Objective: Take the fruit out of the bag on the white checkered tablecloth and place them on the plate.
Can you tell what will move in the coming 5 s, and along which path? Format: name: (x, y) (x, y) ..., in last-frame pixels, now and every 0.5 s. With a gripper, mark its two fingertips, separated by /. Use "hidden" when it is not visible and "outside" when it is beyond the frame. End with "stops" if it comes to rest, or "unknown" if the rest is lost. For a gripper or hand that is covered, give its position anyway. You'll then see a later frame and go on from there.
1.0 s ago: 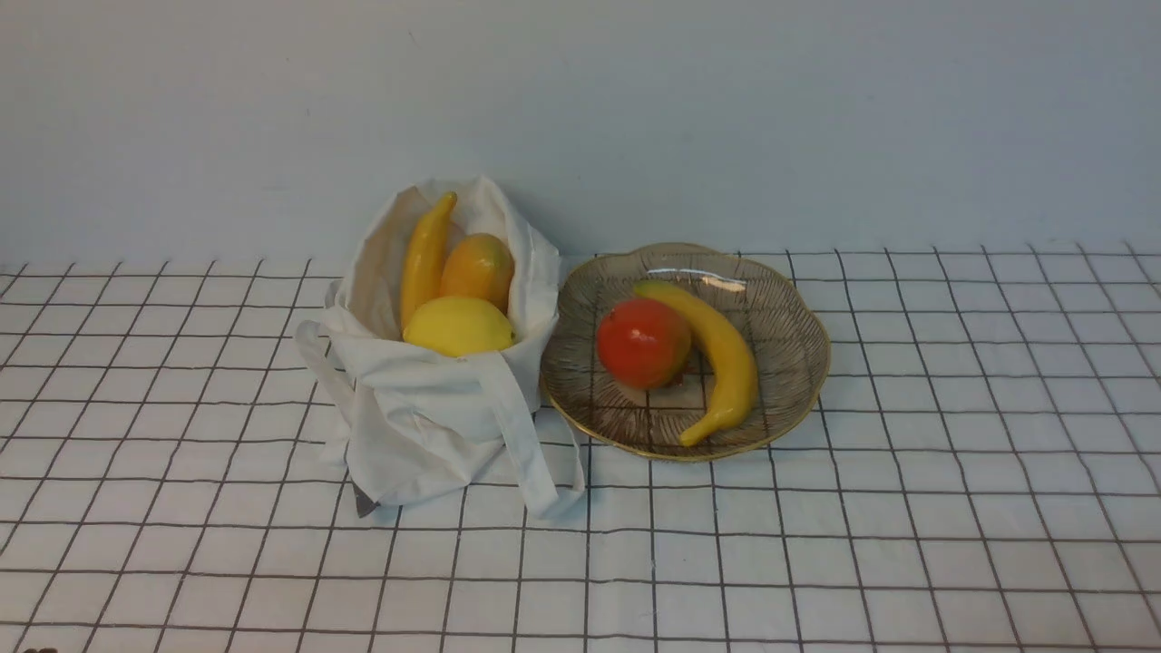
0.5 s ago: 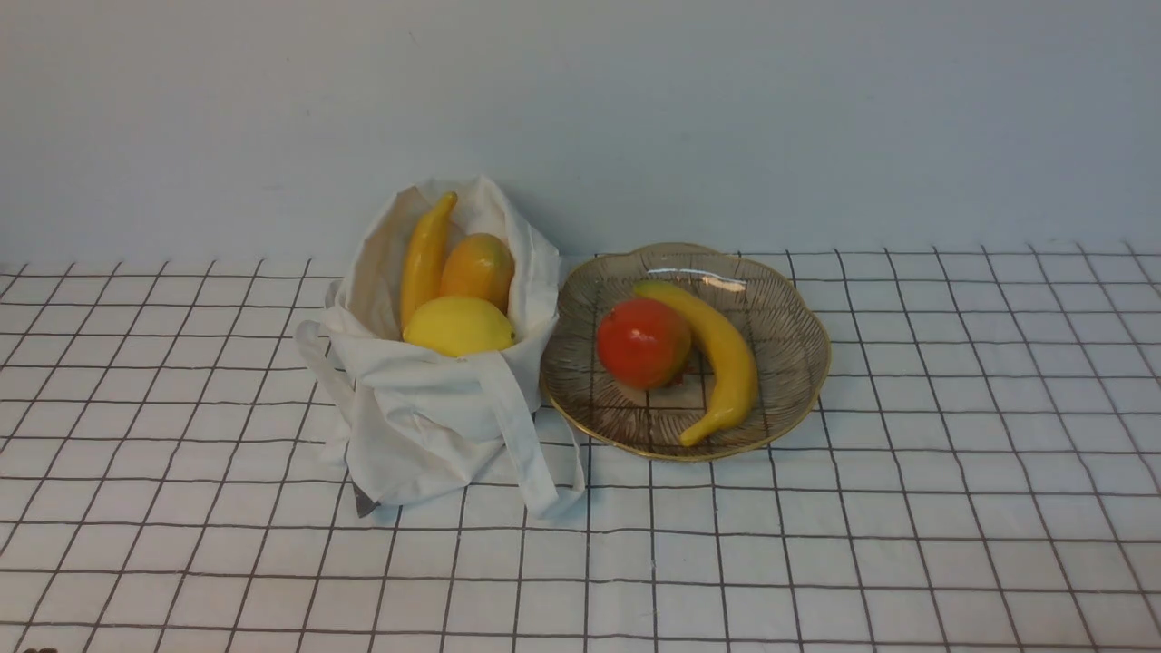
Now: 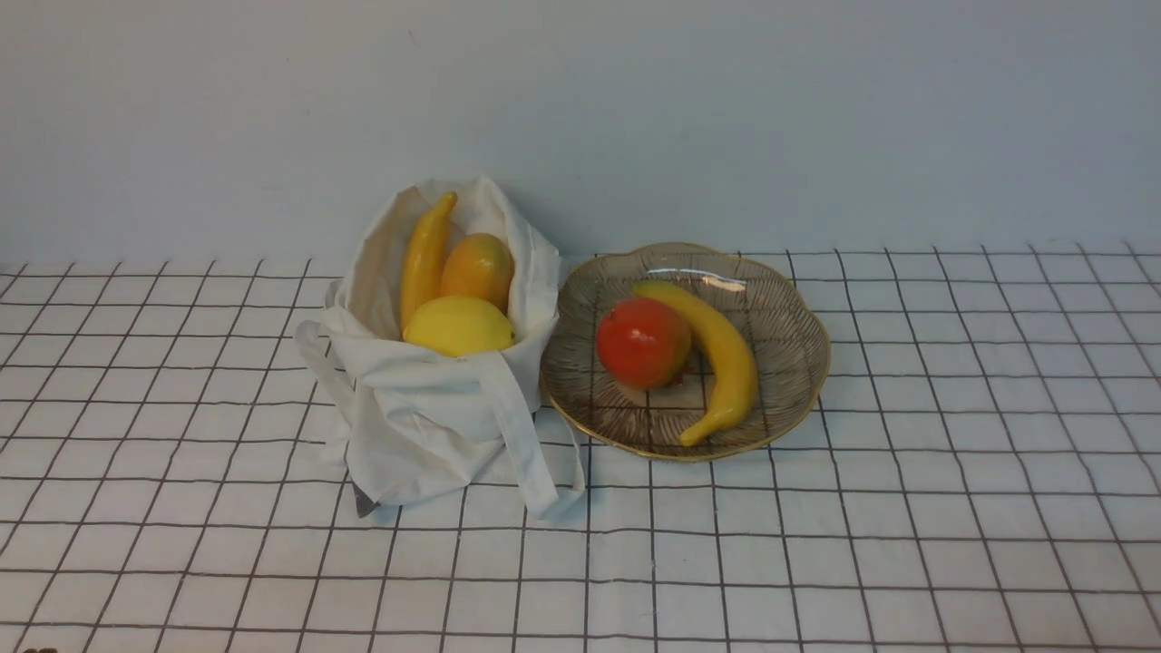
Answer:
yellow banana with green tip: (423, 274) (423, 274) (423, 274) (423, 274) (423, 274) (423, 274) (423, 274) (423, 274) (423, 275) (419, 252) (401, 155)
yellow lemon: (457, 332) (457, 332) (457, 332) (457, 332) (457, 332) (457, 332) (457, 332) (457, 332) (457, 332) (464, 313) (486, 256)
robot's left gripper: outside outside outside (171, 651)/(171, 651) outside (334, 512)/(334, 512) (419, 283)/(421, 284) (435, 191)/(480, 201) (427, 200)/(472, 214) (428, 199)/(437, 202) (363, 2)/(376, 5)

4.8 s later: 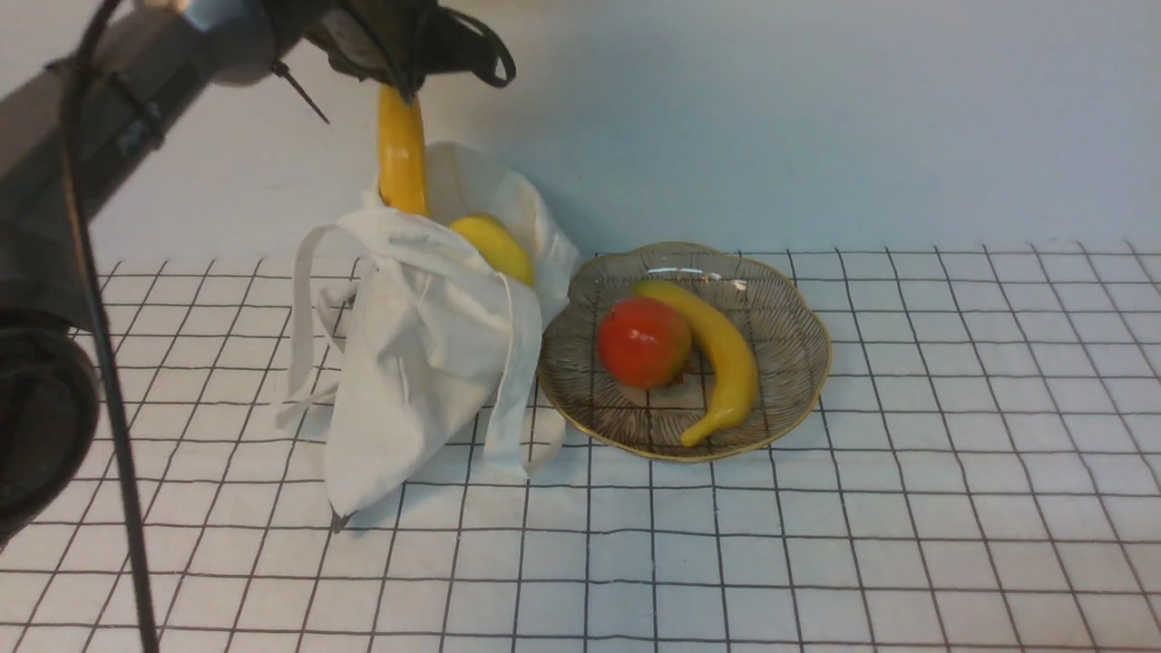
yellow banana with green tip: (403, 174) (399, 125) (584, 228) (717, 321) (737, 348) stops
white cloth bag: (437, 326) (437, 365) stops
robot's left gripper: (391, 71)/(403, 74) outside outside (715, 221)/(726, 223) (714, 232)/(760, 235) (634, 186)/(653, 188) (451, 129)/(451, 129) (207, 435)/(207, 435) (141, 556)/(141, 556) (149, 582)/(149, 582) (86, 639)/(86, 639)

